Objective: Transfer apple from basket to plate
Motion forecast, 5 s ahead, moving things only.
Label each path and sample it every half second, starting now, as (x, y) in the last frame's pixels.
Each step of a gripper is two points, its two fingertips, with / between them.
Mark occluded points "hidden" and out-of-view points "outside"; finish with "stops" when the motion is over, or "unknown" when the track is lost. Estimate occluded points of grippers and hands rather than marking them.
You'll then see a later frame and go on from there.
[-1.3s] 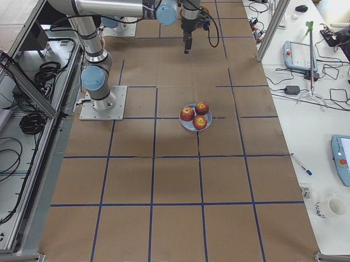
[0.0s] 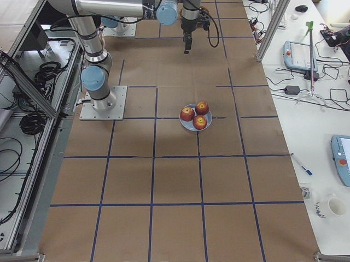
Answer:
robot's left gripper: outside/(181, 3) outside/(183, 3) outside/(190, 4) (198, 0)/(195, 7) (201, 6)/(199, 13) (200, 11)/(197, 17) (197, 13)/(196, 19) (195, 15)/(194, 21) (196, 15)/(195, 20) (197, 12)/(197, 16) (193, 21)/(194, 26)

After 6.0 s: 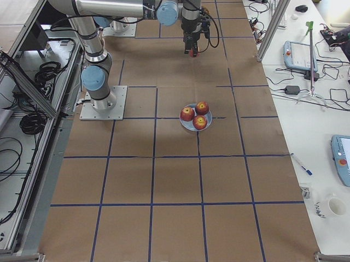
robot's left gripper: (193, 52)/(195, 57) (194, 54)/(194, 59) (193, 55)/(194, 60) (194, 52)/(195, 60) (197, 36)/(198, 44) (192, 8)/(191, 16) outside/(179, 3) outside/(177, 5) outside/(177, 4) outside/(178, 1) outside/(178, 2)
robot's right gripper: (185, 43)/(186, 54) (185, 43)/(186, 54) (185, 43)/(186, 54) (185, 43)/(186, 54) (185, 43)/(186, 54) (188, 41)/(189, 52) (193, 38)/(193, 48) (197, 37)/(197, 47) (199, 43)/(199, 52) (198, 49)/(198, 58) (194, 54)/(194, 62)

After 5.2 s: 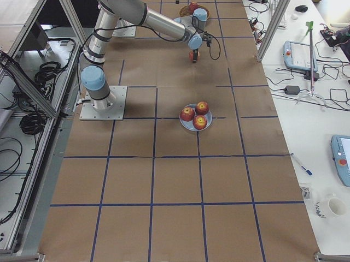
red-yellow apple: (194, 56) (198, 55) (201, 53) (202, 59) (201, 76) (200, 93) (199, 103) (199, 106) stops
robot's right gripper: (194, 55)/(194, 63) (195, 56)/(195, 61) (200, 51)/(200, 57) (204, 57)/(204, 63) (199, 79)/(200, 86) (197, 96)/(199, 103) (197, 103)/(199, 110) (196, 105)/(199, 112) (196, 104)/(200, 115) (199, 95)/(203, 107) (196, 67)/(199, 79)

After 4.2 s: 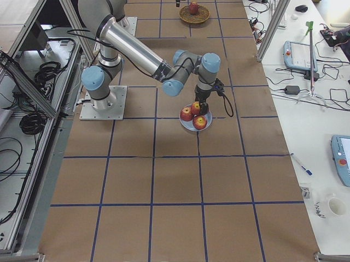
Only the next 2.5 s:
robot's right gripper: (197, 102)/(201, 114) (199, 86)/(203, 99) (193, 57)/(196, 69) (187, 45)/(188, 56) stops

